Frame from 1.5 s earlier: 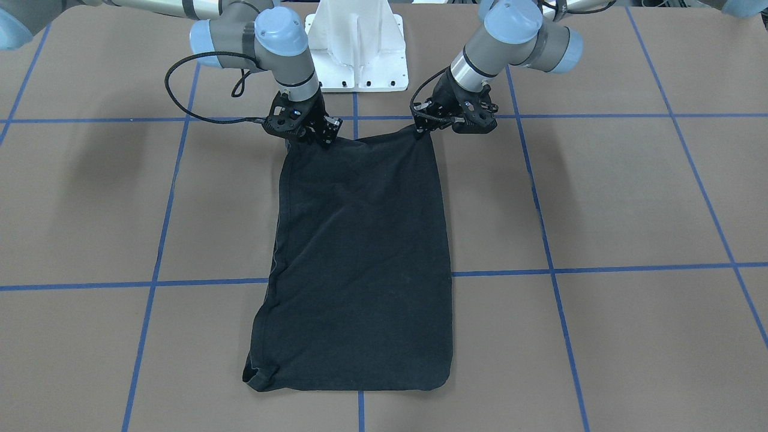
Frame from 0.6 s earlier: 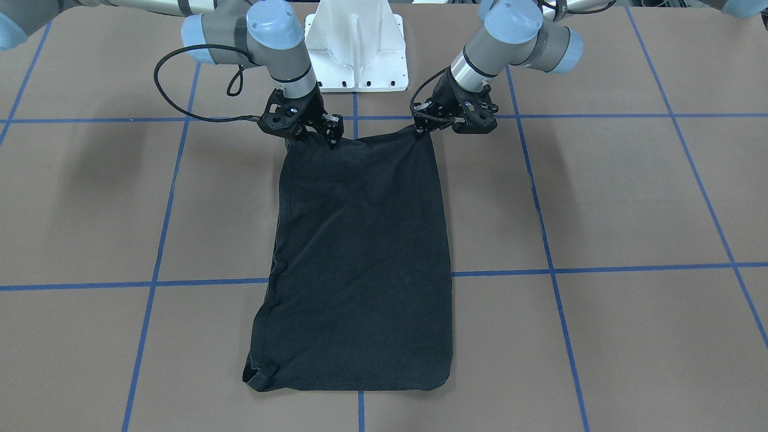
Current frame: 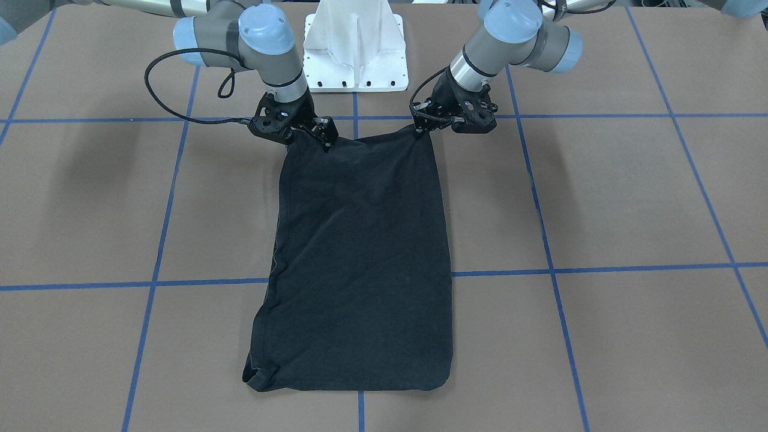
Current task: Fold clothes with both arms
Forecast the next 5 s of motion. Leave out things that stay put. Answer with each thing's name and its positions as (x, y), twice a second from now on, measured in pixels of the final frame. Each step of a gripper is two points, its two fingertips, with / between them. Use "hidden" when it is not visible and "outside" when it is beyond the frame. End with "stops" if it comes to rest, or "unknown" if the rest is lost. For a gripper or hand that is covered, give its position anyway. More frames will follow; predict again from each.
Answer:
black garment: (358, 266) (358, 266) (358, 266) (358, 266) (358, 266) (358, 266) (358, 266) (358, 266) (356, 247) (354, 209) (353, 170)
robot's left gripper: (416, 138)/(414, 138) (415, 138)/(413, 138) (415, 138)/(412, 138) (415, 138)/(413, 138) (415, 139)/(413, 139) (415, 139)/(413, 139) (415, 139)/(413, 139) (415, 139)/(413, 139) (417, 131)/(415, 130) (417, 96)/(414, 97) (401, 49)/(399, 49)
robot's right gripper: (329, 147)/(295, 138) (322, 150)/(288, 140) (322, 147)/(288, 138) (323, 146)/(291, 138) (321, 146)/(297, 139) (323, 145)/(300, 139) (319, 144)/(306, 140) (315, 143)/(313, 143) (315, 120)/(313, 119) (297, 77)/(296, 77) (288, 47)/(286, 47)

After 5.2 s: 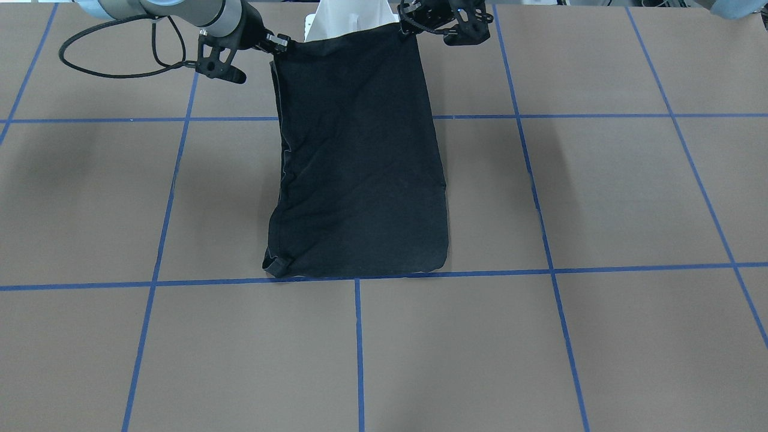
black garment: (358, 158) (358, 164) (358, 181) (359, 200) (359, 214) (360, 220) (362, 226) (362, 231) (360, 234) (359, 237) (357, 240)
robot's left gripper: (402, 40)/(400, 40) (407, 72)/(405, 72) (412, 119)/(409, 119) (428, 168)/(426, 169) (431, 199)/(429, 200) (439, 227)/(438, 228) (429, 251)/(428, 252) (420, 268)/(419, 269) (434, 267)/(415, 280) (453, 272)/(425, 290) (476, 265)/(449, 281)
robot's right gripper: (284, 52)/(283, 51) (278, 75)/(276, 75) (293, 126)/(292, 126) (294, 174)/(293, 173) (304, 208)/(302, 208) (291, 243)/(290, 242) (288, 254)/(287, 253) (298, 260)/(296, 259) (291, 278)/(271, 260) (298, 279)/(264, 253) (338, 231)/(296, 219)

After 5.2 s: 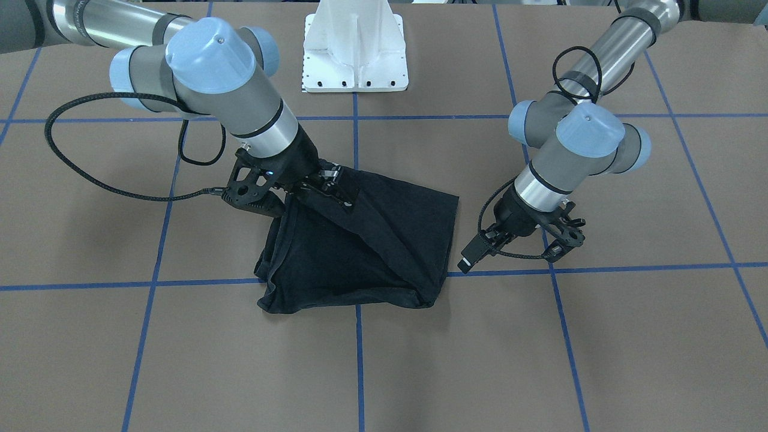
robot's right gripper: (353, 206)/(309, 198) (363, 171)/(316, 172) (365, 167)/(326, 173) (383, 185)/(350, 194) (383, 188)/(354, 197) (368, 197)/(359, 200) (354, 196)/(354, 196) (343, 202)/(343, 202) (341, 204)/(341, 204) (340, 203)/(340, 203) (340, 198)/(340, 198)

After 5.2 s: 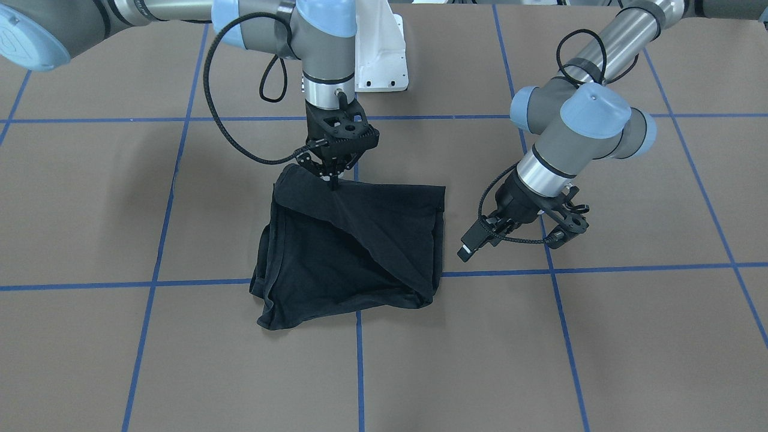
robot's left gripper: (489, 245)/(461, 258) (488, 245)/(461, 258) (488, 245)/(460, 257) (535, 232)/(501, 233) (633, 224)/(593, 220) (733, 223)/(686, 213) outside/(739, 210) outside/(757, 212) outside outside outside
robot's right gripper: (336, 185)/(336, 185) (334, 177)/(325, 179) (340, 179)/(302, 188) (286, 204)/(230, 213) (156, 234)/(90, 247) (8, 242)/outside outside outside outside outside outside

